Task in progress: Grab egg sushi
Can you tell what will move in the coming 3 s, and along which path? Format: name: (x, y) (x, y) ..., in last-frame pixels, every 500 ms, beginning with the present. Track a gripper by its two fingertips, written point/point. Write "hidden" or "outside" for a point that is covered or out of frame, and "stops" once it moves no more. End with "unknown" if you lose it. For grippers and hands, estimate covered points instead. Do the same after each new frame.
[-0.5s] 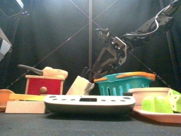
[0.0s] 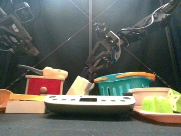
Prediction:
left gripper: (36, 56)/(39, 53) (40, 56)/(42, 53) (42, 56)/(44, 54) (37, 58)/(39, 56) (37, 58)/(38, 56) stops
right gripper: (87, 64)/(91, 72) (73, 64)/(79, 74) (58, 66)/(66, 77) (36, 76)/(48, 83) (33, 83)/(45, 88) (30, 91)/(43, 92) (27, 98)/(41, 97)

